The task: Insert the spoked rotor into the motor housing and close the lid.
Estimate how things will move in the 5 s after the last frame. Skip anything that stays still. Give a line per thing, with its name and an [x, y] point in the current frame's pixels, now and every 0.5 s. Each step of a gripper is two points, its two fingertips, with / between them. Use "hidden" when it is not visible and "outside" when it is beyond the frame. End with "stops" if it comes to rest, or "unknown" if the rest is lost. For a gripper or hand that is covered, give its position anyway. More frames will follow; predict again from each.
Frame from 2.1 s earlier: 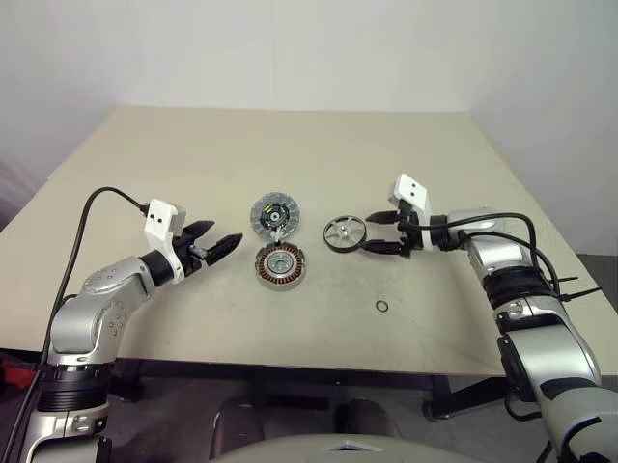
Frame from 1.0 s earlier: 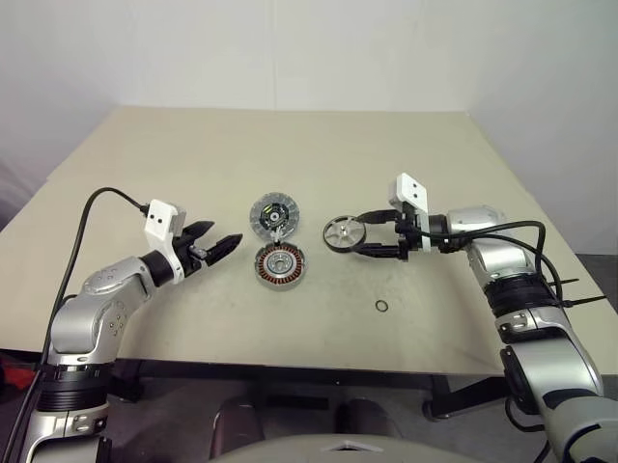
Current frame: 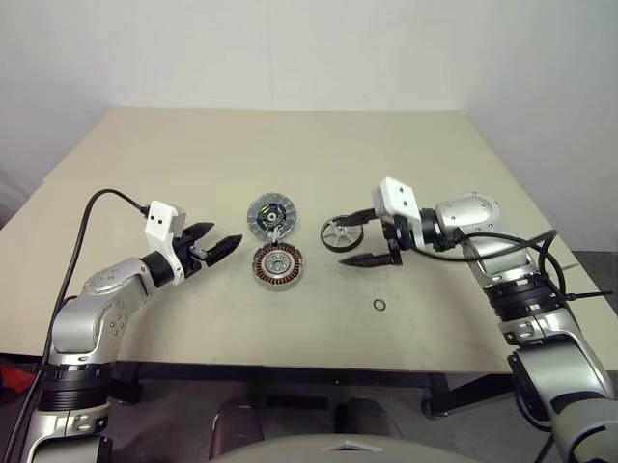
small dark ring washer: [380, 305] [383, 307] hidden [386, 308] [386, 308] [386, 308] [384, 306] [380, 302] [347, 267] [315, 240] [295, 250]
right gripper: [334, 223]/[339, 261] [315, 215]/[317, 248] [356, 273]/[369, 313] [360, 283]/[368, 319] [362, 277]/[372, 315] [372, 287]/[380, 322] [373, 292]/[379, 320] [372, 295]/[375, 308] [340, 260]/[341, 272] [310, 235]/[310, 246] [290, 245]/[290, 255]

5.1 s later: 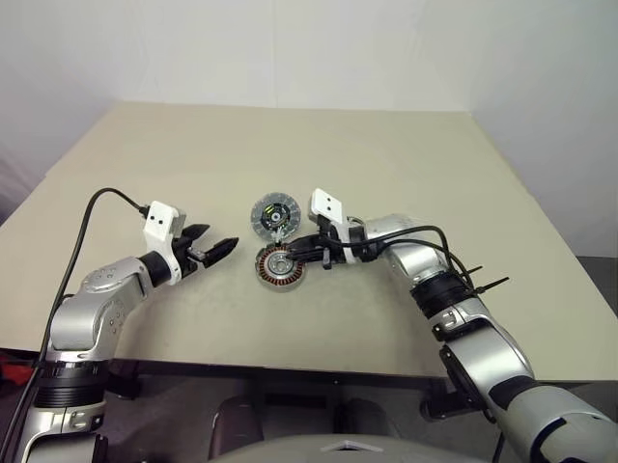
small dark ring washer: [291, 252] [283, 256] [278, 260] stops
right gripper: [286, 247]/[286, 257] [278, 250]/[278, 261] [274, 255]/[273, 264] [274, 258]/[273, 267] [276, 257]/[275, 265] [278, 256]/[277, 265] [277, 252]/[276, 264] [274, 247]/[273, 262] [277, 251]/[276, 259] [279, 260]/[278, 265] [276, 262]/[275, 267]

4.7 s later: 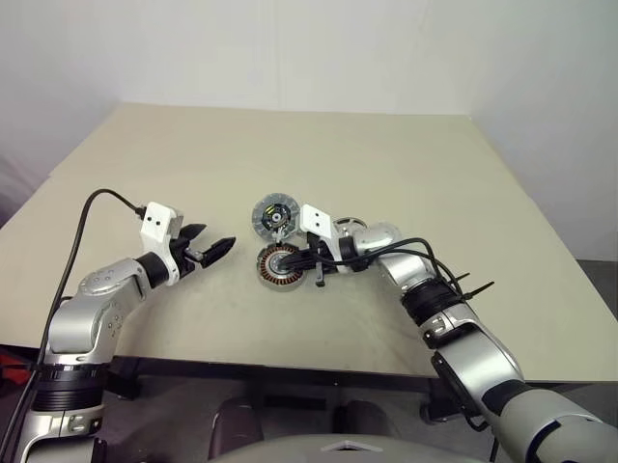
right gripper: [278, 262]/[277, 267] [274, 262]/[274, 267] [277, 260]/[276, 265] [277, 259]/[276, 264] [274, 254]/[274, 259] [273, 248]/[273, 253] [277, 242]/[277, 246] [310, 229]/[310, 232] [361, 215]/[361, 218] [376, 213]/[380, 220] [370, 229]/[373, 237]

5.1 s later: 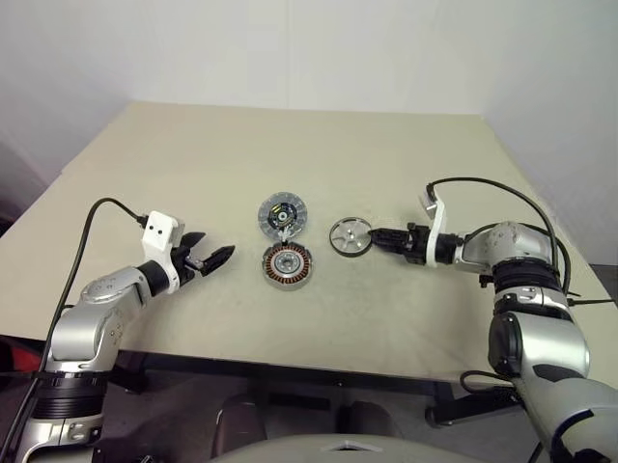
silver spoked rotor: [351, 236] [345, 222] [337, 205] [301, 240] [286, 257] [287, 256] [288, 258] [285, 258] [295, 257] [299, 237] [301, 237]
motor housing with copper coils: [288, 265] [288, 265] [288, 265] [288, 265] [288, 265] [288, 265] [288, 265] [285, 265] [295, 261] [300, 241] [302, 243]
round motor lid with circuit board: [283, 216] [283, 216] [283, 216] [283, 216] [283, 216] [283, 216] [283, 216] [280, 216] [275, 216] [283, 197] [292, 199]
left gripper: [206, 233]/[235, 246] [205, 233]/[234, 245] [204, 231]/[234, 244] [203, 232]/[233, 246] [191, 236]/[223, 249] [189, 233]/[221, 246] [189, 229]/[220, 242] [189, 229]/[220, 242] [193, 229]/[224, 242] stops
right gripper: [368, 232]/[371, 241] [356, 223]/[362, 233] [349, 208]/[354, 220] [314, 242]/[323, 251] [297, 257]/[305, 264] [299, 256]/[307, 264] [300, 259]/[308, 267] [295, 252]/[303, 260] [305, 238]/[313, 247] [310, 224]/[316, 231] [305, 225]/[313, 232]

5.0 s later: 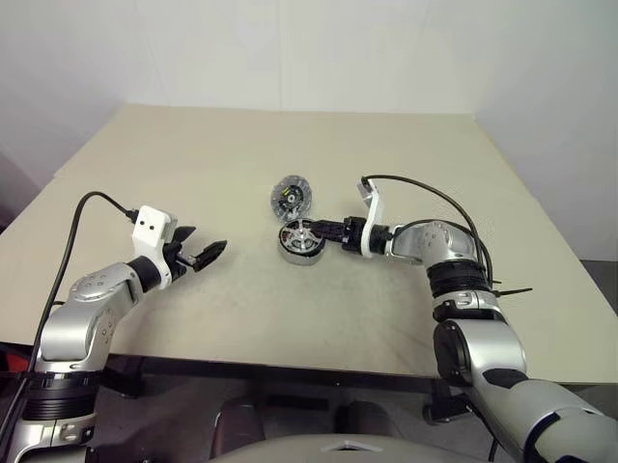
round motor lid with circuit board: [292, 199] [295, 198] [286, 198] [287, 189] [291, 189] [295, 188] [295, 188] [275, 200] [269, 203] stops
right gripper: [305, 225]/[313, 232] [308, 232]/[316, 237] [306, 231]/[315, 237] [307, 222]/[315, 231] [309, 222]/[316, 230] [310, 223]/[317, 230] [310, 223]/[317, 230] [316, 226]/[321, 231] [314, 227]/[320, 231] [303, 216]/[309, 223] [276, 225]/[282, 231]

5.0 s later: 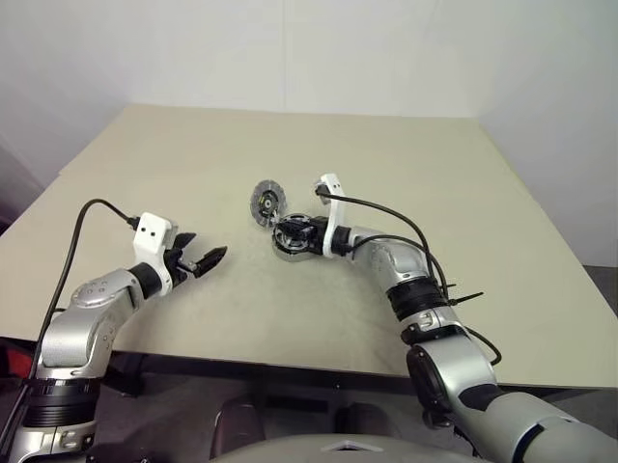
silver spoked rotor: [295, 232] [295, 232] [295, 231] [292, 233] [294, 233] [291, 233] [293, 232] [294, 232] [303, 209] [327, 206] [338, 207]
right gripper: [276, 225]/[282, 231] [277, 223]/[283, 230] [278, 222]/[284, 230] [269, 218]/[274, 224] [294, 206]/[298, 213] [298, 225]/[308, 231] [295, 232]/[303, 236] [297, 232]/[306, 239] [310, 209]/[318, 220] [332, 206]/[340, 216] [341, 207]/[348, 217]

